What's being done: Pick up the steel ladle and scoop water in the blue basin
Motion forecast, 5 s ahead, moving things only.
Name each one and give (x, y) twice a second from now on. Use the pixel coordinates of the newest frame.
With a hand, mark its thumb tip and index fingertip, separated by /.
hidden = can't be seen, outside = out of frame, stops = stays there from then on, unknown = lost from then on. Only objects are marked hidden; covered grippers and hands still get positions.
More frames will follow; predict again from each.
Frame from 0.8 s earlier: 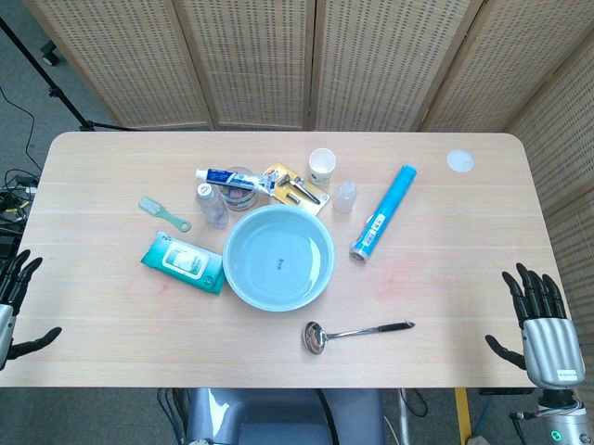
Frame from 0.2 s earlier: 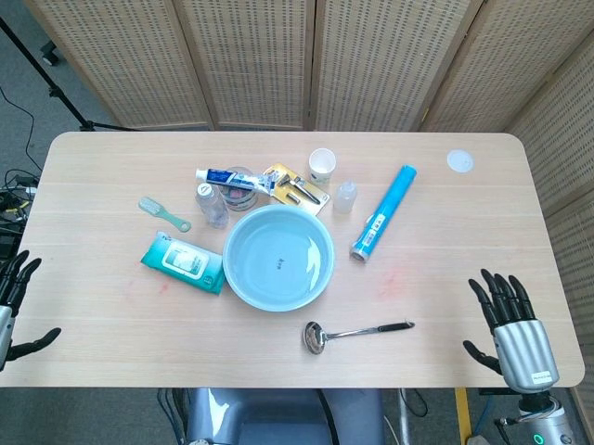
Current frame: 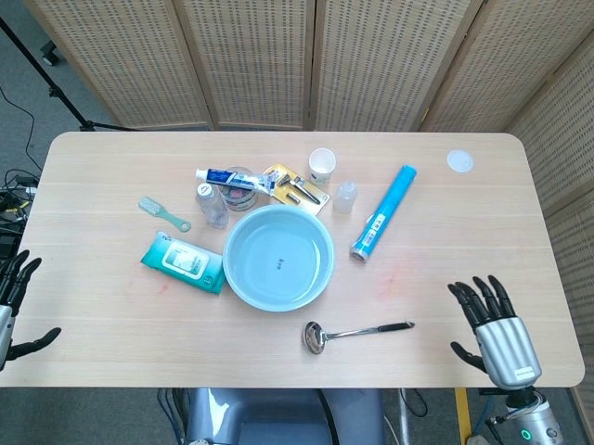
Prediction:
steel ladle with black handle: (353, 334) (353, 334) (353, 334) (353, 334) (353, 334) (353, 334) (353, 332) (353, 333) (353, 334) (355, 328) (355, 317)
right robot hand: (452, 343)/(449, 286) (418, 350)/(399, 300) (399, 348)/(386, 312) (390, 342)/(379, 315) (382, 338)/(374, 317) (381, 336)/(375, 318) (381, 331)/(377, 318) (381, 330)/(378, 318) (382, 327)/(379, 317) (385, 324)/(384, 316) (388, 310)/(386, 303)

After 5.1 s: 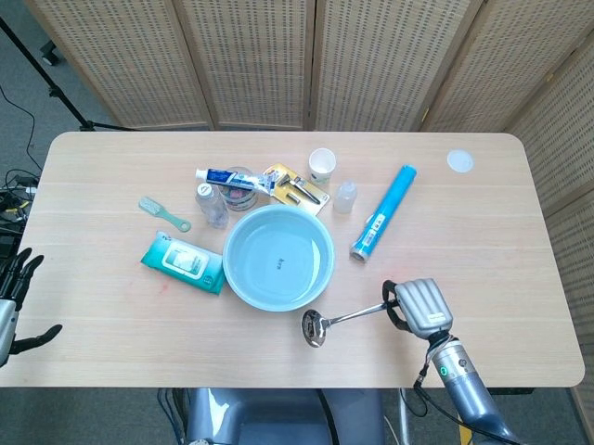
steel ladle with black handle: (355, 315) (337, 271) (306, 245) (300, 237) (304, 230) (312, 227) (315, 234) (314, 246) (323, 250) (329, 246) (326, 244)
left robot hand: (61, 326)/(43, 256) (61, 326)/(44, 256) (62, 325)/(45, 255) (63, 324)/(47, 254) (63, 323)/(47, 254) (62, 323)/(46, 253) (63, 323)/(47, 253) (65, 324)/(50, 254) (67, 326)/(53, 256) (69, 327)/(56, 257) (70, 327)/(58, 258)
right robot hand: (388, 307)/(386, 299) (373, 265)/(370, 256) (334, 239)/(332, 228) (316, 235)/(317, 222) (313, 231)/(317, 217) (314, 228)/(321, 214) (313, 233)/(319, 219) (313, 242)/(318, 229) (328, 248)/(332, 233) (339, 243)/(343, 228) (339, 241)/(343, 226)

